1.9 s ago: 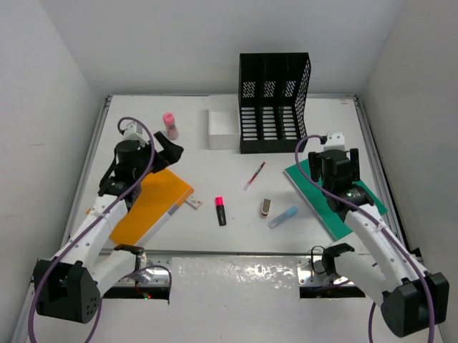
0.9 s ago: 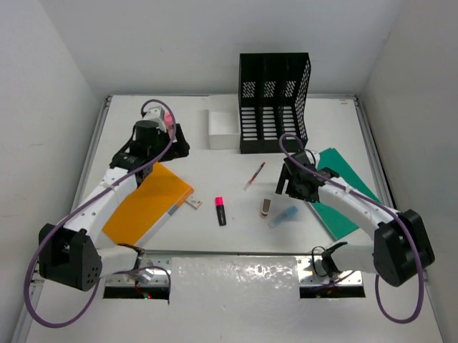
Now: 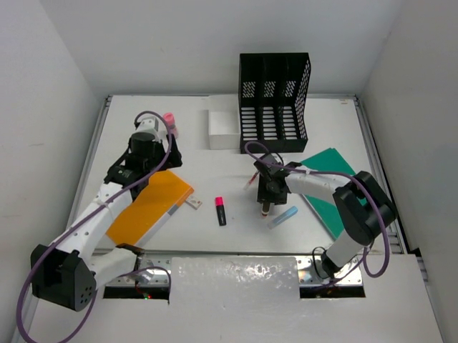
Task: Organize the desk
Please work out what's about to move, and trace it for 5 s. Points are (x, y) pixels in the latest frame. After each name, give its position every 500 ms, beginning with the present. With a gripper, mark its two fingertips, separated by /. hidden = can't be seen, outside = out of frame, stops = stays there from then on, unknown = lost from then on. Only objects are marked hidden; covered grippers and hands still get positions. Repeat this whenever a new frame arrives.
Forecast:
small stapler: (266, 208) (255, 184) hidden hidden hidden hidden hidden hidden hidden hidden hidden
robot's left gripper: (155, 158)/(180, 155) (152, 163)/(177, 159) (149, 166)/(174, 161) (149, 168)/(174, 164) (150, 168)/(174, 164) (149, 169)/(174, 165) (149, 169)/(173, 165) (148, 169)/(173, 165) (149, 169)/(173, 165) (149, 169)/(174, 165) (136, 172)/(161, 165)
robot's right gripper: (262, 202)/(274, 203) (252, 179)/(258, 178) (220, 126)/(226, 124) (214, 122)/(219, 120) (213, 115)/(218, 113) (217, 121)/(224, 118) (218, 122)/(232, 115) (227, 166)/(241, 157) (223, 196)/(237, 187) (216, 198)/(230, 190) (215, 212)/(227, 205)

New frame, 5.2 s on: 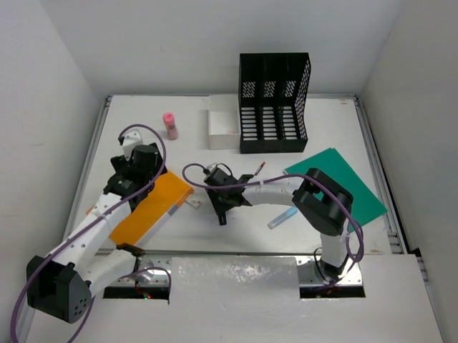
pink and black highlighter: (220, 211) (224, 190) hidden hidden hidden (223, 120) stops
robot's right gripper: (218, 209)/(225, 205) (221, 184)/(224, 182) (226, 112)/(230, 110) (220, 114)/(225, 112) (219, 113)/(231, 106) (255, 153)/(271, 152) (256, 171)/(269, 174) (249, 168)/(256, 171) (254, 179)/(261, 181) (260, 184)/(261, 184) (253, 176)/(254, 176)

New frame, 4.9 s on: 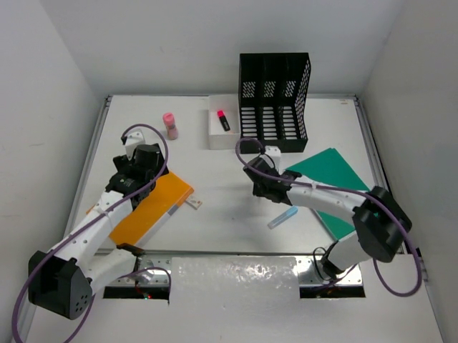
red pen: hidden (215, 124) (214, 112) (214, 113) (213, 124) stops
light blue highlighter: (283, 217) (283, 217) (283, 217) (283, 217) (283, 217) (283, 217) (283, 217) (284, 213) (245, 149) hidden hidden
robot's right gripper: (259, 187)/(260, 187) (218, 131)/(219, 131) (217, 116)/(218, 116) (221, 115)/(225, 114) (231, 111)/(243, 108) (278, 180)/(298, 187) (284, 213)/(298, 226) (285, 211)/(287, 213) (244, 138)/(248, 138) (219, 111)/(222, 109) (222, 111)/(231, 108)

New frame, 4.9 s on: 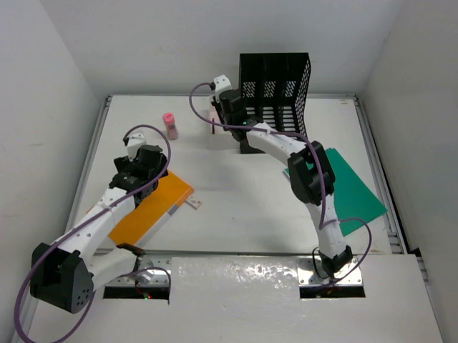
pink bottle: (170, 126) (170, 126) (170, 126) hidden hidden (175, 126) (184, 102) (212, 101) (225, 116) (223, 122) (219, 121)
robot's left gripper: (131, 175)/(156, 167) (131, 176)/(156, 168) (140, 170)/(165, 161) (160, 126)/(185, 123) (158, 118)/(182, 118) (166, 121)/(176, 121) (174, 111)/(184, 112) (207, 80)/(217, 82) (224, 113)/(233, 113) (219, 113)/(228, 114) (212, 111)/(235, 114)
robot's right gripper: (223, 107)/(226, 106) (219, 105)/(234, 97) (213, 176)/(226, 167) (228, 193)/(242, 183) (238, 199)/(252, 190) stops

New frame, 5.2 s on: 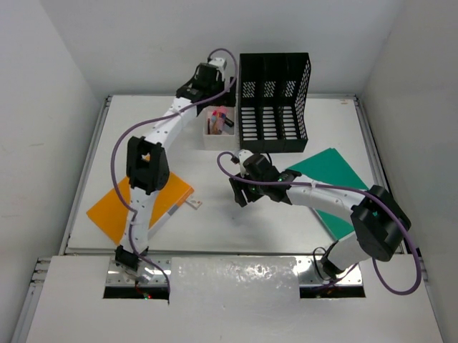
robot's left gripper: (212, 99)/(236, 101) (195, 66)/(204, 66) (157, 167)/(175, 163) (128, 172)/(145, 164) (119, 168)/(138, 159) (118, 169)/(137, 160) (117, 170)/(136, 162) (121, 175)/(140, 167) (128, 177)/(147, 169) (129, 179)/(148, 171) (130, 179)/(149, 172)
robot's right gripper: (236, 199)/(249, 191) (233, 197)/(246, 188) (204, 201)/(213, 189) (187, 211)/(194, 197) (185, 209)/(192, 196) (189, 205)/(196, 191) (192, 203)/(195, 198) (205, 163)/(208, 159) (236, 107)/(240, 104) (230, 112)/(235, 110) (225, 121)/(233, 118)

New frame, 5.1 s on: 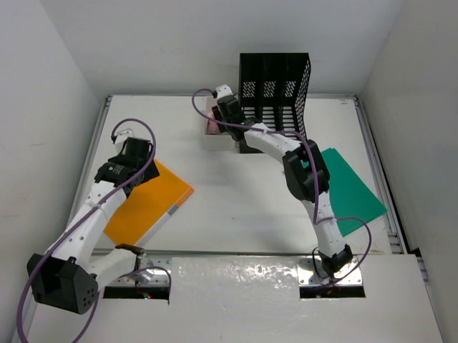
pink bottle: (215, 121) (215, 121) (215, 121) (216, 121) (218, 121) (225, 122) stops
green folder: (335, 193) (335, 193) (335, 193) (335, 193) (335, 193) (335, 193) (335, 193) (335, 193) (335, 193) (333, 194) (323, 201)
robot's left gripper: (131, 179)/(149, 172) (144, 169)/(153, 165) (169, 128)/(170, 127) (195, 126)/(196, 125) (209, 129)/(210, 129) (209, 129)/(211, 128) (173, 103)/(180, 100) (185, 135)/(190, 132) (188, 134)/(193, 132) (187, 136)/(192, 134) (203, 141)/(208, 139)
robot's right gripper: (224, 122)/(233, 118) (238, 99)/(240, 98) (305, 147)/(306, 146) (312, 182)/(334, 184) (329, 190)/(345, 194) (342, 188)/(351, 192) (351, 174)/(351, 174) (360, 178)/(360, 178) (362, 182)/(363, 183) (363, 179)/(363, 180) (357, 190)/(357, 191)

